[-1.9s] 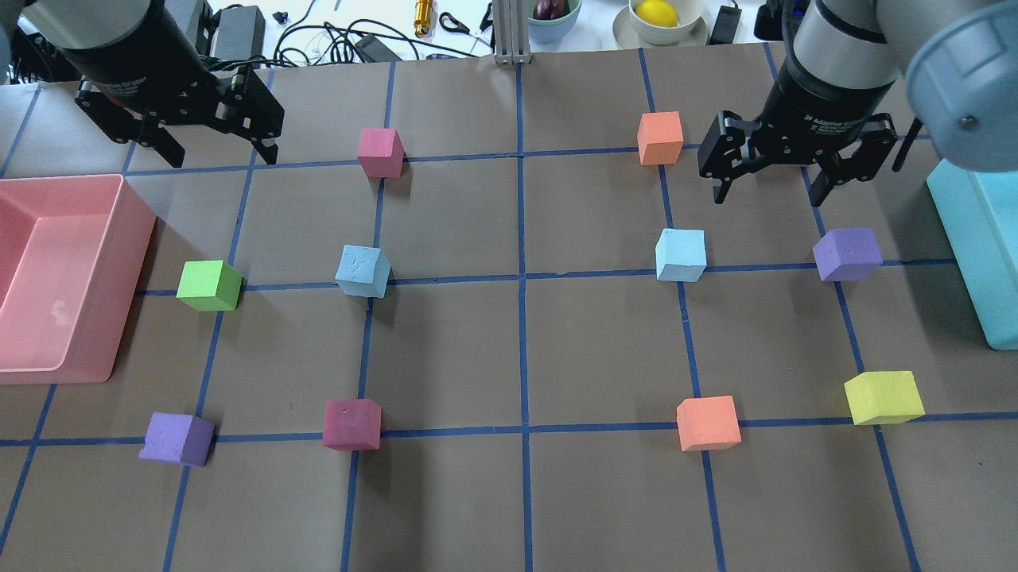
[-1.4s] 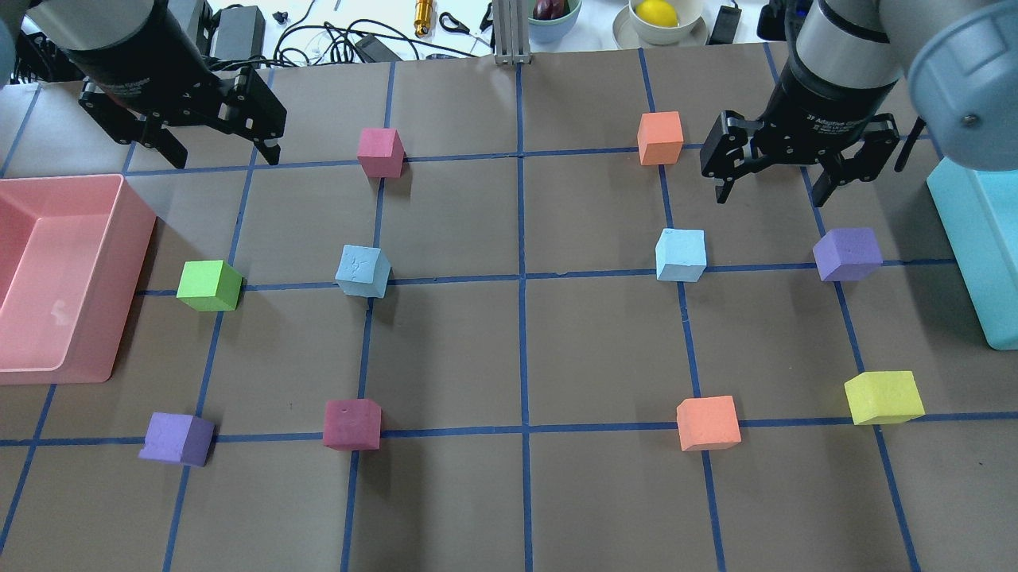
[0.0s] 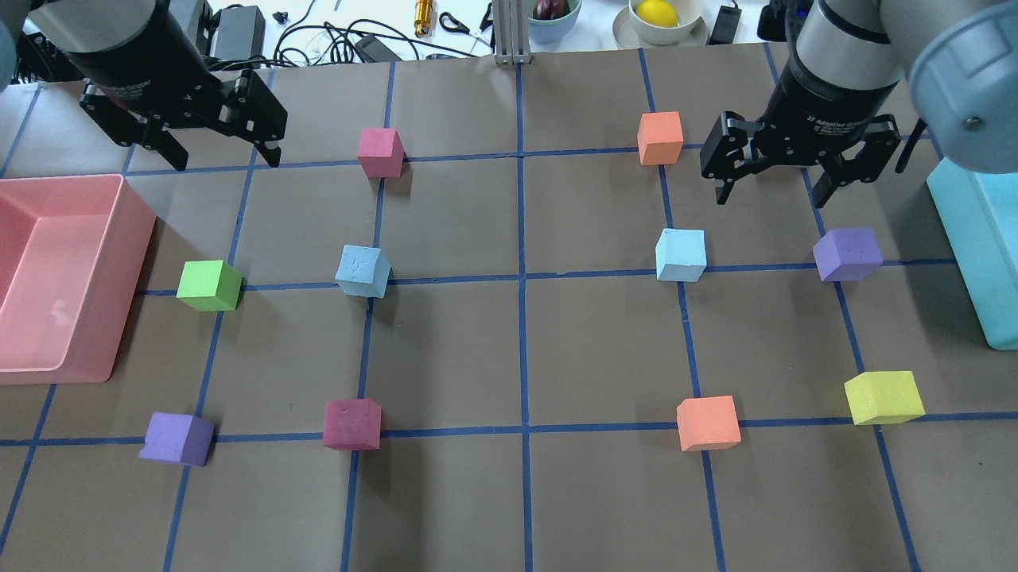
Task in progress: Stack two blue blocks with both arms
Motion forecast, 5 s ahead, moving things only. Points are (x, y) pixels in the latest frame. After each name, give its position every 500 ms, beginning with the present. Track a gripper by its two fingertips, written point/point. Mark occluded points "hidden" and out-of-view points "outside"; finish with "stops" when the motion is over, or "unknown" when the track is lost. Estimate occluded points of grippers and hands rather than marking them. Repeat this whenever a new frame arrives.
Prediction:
light blue block: (681, 254) (681, 254) (681, 254) (681, 254) (681, 254) (681, 254) (681, 254) (681, 254) (680, 247) (626, 218) (554, 201)
robot's left gripper: (189, 164)/(274, 161) (189, 164)/(274, 160) (188, 165)/(274, 161) (188, 165)/(274, 162) (189, 166)/(274, 162) (189, 167)/(274, 163) (194, 178)/(279, 175) (201, 187)/(284, 183) (210, 201)/(292, 198) (236, 207)/(311, 205) (276, 221)/(341, 221)
robot's right gripper: (723, 197)/(811, 200) (723, 197)/(811, 200) (723, 197)/(810, 200) (723, 198)/(810, 201) (720, 208)/(807, 211) (688, 200)/(759, 204) (667, 224)/(728, 227) (660, 256)/(717, 259) (662, 258)/(703, 260) (611, 208)/(646, 211) (530, 207)/(562, 211)

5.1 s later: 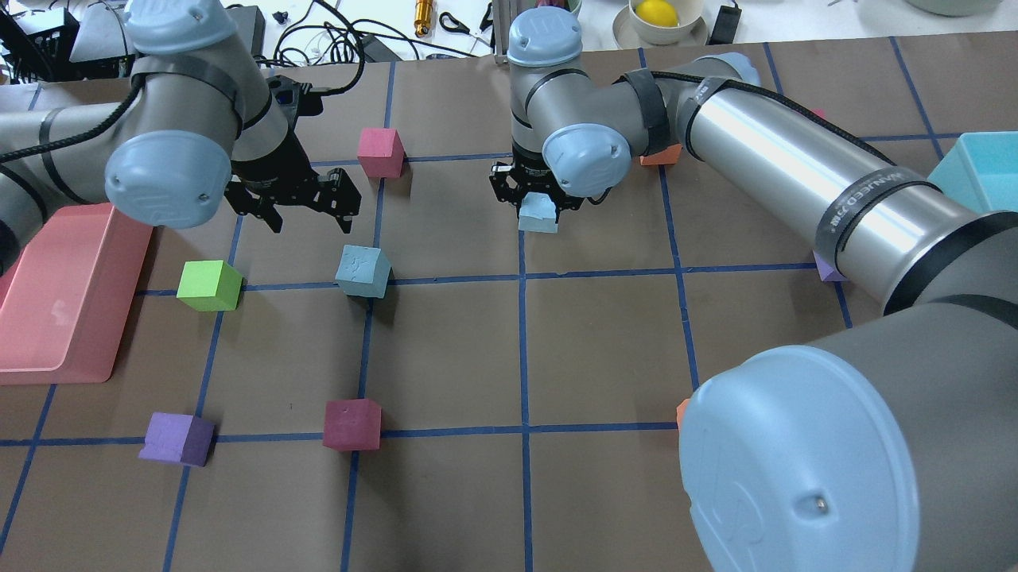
light blue block: (539, 208) (527, 237) (522, 252) stops
light blue block: (363, 270) (363, 270) (363, 270) (368, 265) (377, 255) (388, 244) (444, 224) (503, 224) (522, 232) stops
robot's left gripper: (283, 227)/(346, 228) (308, 244)/(366, 245) (322, 255)/(377, 257) (332, 268)/(386, 269) (346, 267)/(379, 268) (374, 237)/(401, 238) (450, 208)/(480, 208) (494, 214)/(522, 215) (506, 224)/(535, 225) (497, 231)/(544, 232) (470, 197)/(532, 196)
robot's right gripper: (525, 213)/(557, 217) (510, 245)/(542, 249) (510, 260)/(541, 263) (500, 259)/(555, 264) (535, 208)/(594, 214) (626, 157)/(696, 162) (683, 158)/(768, 156) (683, 164)/(768, 161) (692, 168)/(777, 165) (712, 165)/(798, 164) (714, 181)/(800, 180)

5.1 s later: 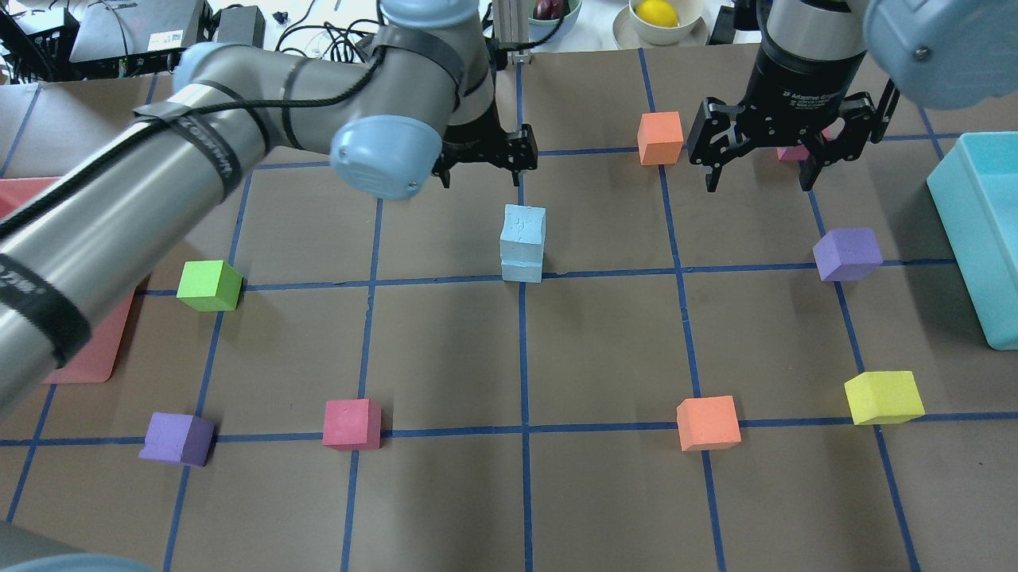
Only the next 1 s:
robot's left gripper: (447, 181)/(511, 180) (282, 148)/(355, 152) (220, 148)/(303, 153)

